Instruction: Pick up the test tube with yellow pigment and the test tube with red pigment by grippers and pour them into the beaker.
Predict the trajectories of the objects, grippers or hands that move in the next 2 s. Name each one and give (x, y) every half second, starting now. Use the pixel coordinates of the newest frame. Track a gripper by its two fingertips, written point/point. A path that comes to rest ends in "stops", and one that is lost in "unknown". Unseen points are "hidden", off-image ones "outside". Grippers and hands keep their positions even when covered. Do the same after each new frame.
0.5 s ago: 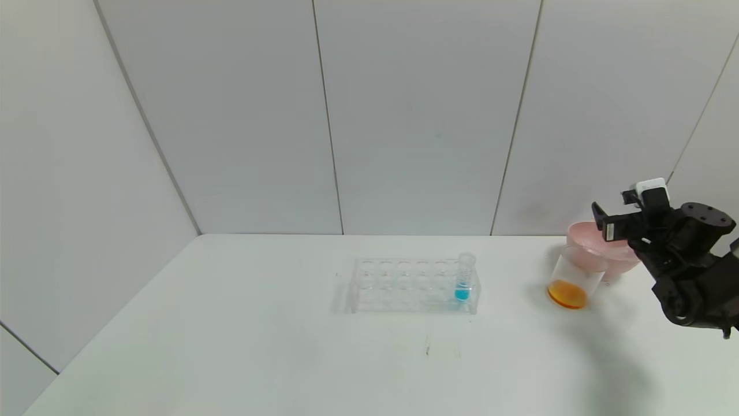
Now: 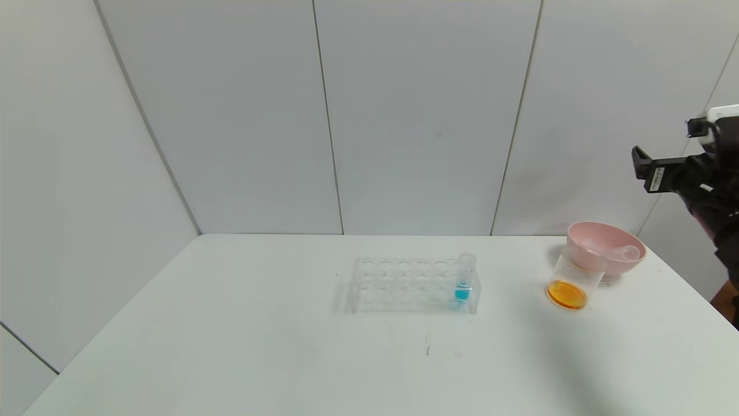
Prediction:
robot's right gripper: (631, 156)/(693, 150) outside outside outside outside

